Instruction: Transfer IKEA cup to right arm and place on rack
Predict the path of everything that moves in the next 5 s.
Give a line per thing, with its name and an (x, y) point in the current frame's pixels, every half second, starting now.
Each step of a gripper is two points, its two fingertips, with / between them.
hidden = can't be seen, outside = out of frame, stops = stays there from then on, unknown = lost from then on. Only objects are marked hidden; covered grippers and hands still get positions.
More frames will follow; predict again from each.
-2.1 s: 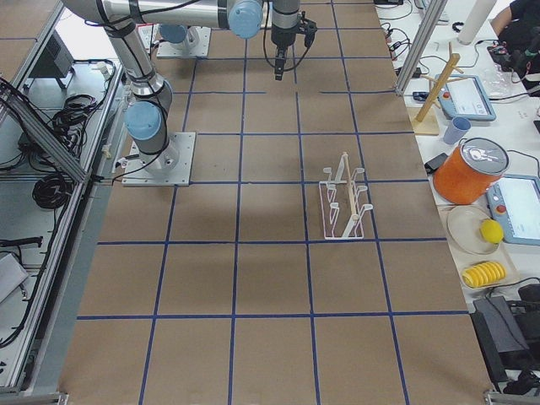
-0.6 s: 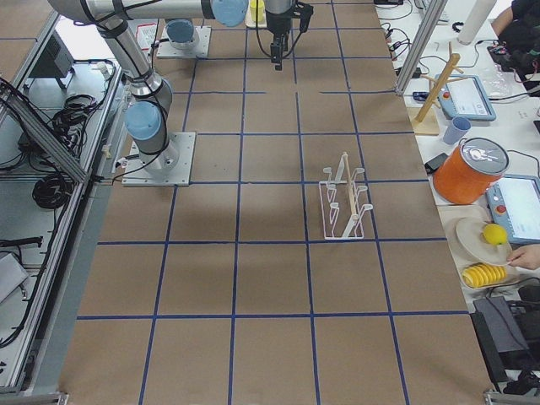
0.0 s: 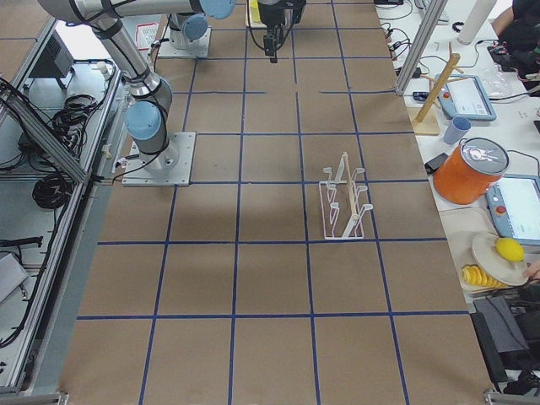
robot's right gripper: (281, 45)/(275, 63) (283, 44)/(276, 62) (283, 45)/(276, 63) (283, 45)/(276, 63) (277, 46)/(270, 64) (281, 48)/(273, 67) (307, 48)/(293, 64) (331, 31)/(311, 45) (326, 22)/(304, 30) (322, 15)/(299, 20) (318, 18)/(295, 21)

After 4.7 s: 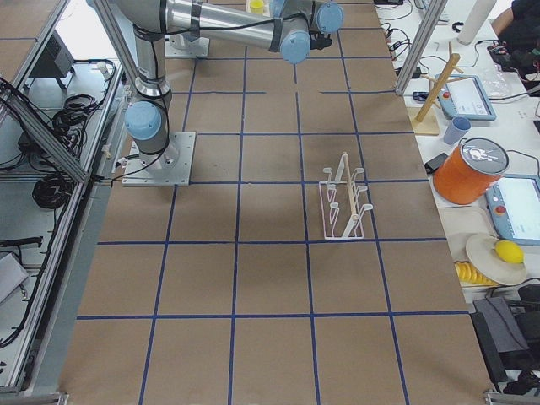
robot's right gripper: (320, 15)/(297, 19) (318, 18)/(295, 21) (318, 20)/(295, 22) (317, 20)/(295, 22) (317, 15)/(294, 17) (317, 12)/(294, 14) (318, 8)/(294, 9) (318, 2)/(295, 2) outside outside outside

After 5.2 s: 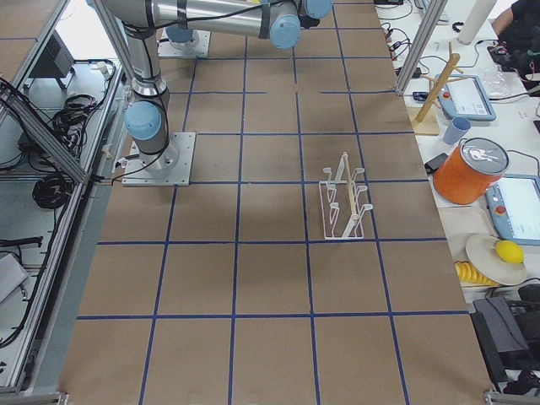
pale grey IKEA cup: hidden hidden hidden (306, 65) (305, 96) (310, 124) (317, 145) (322, 155) (325, 162) stops
robot's left gripper: outside outside (295, 2)/outside outside outside outside outside stops
robot's right gripper: outside (315, 9)/(297, 8) (317, 37)/(299, 38) (315, 67)/(297, 69) (315, 97)/(297, 100) (317, 127)/(300, 131) (328, 145)/(310, 149) (331, 157)/(314, 160) (335, 162)/(318, 166) stops

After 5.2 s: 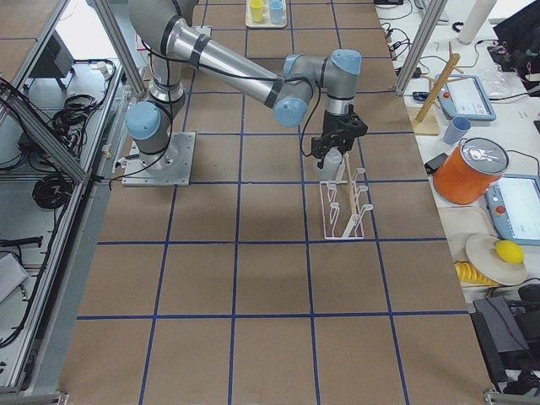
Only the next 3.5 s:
pale grey IKEA cup: (329, 165) (327, 170) (324, 175) stops
robot's right gripper: (338, 164)/(321, 168) (337, 166)/(320, 170) (340, 163)/(317, 168) (337, 152)/(314, 158) (316, 110)/(297, 118) (303, 72)/(291, 86) (281, 58)/(275, 73) (275, 61)/(272, 77)

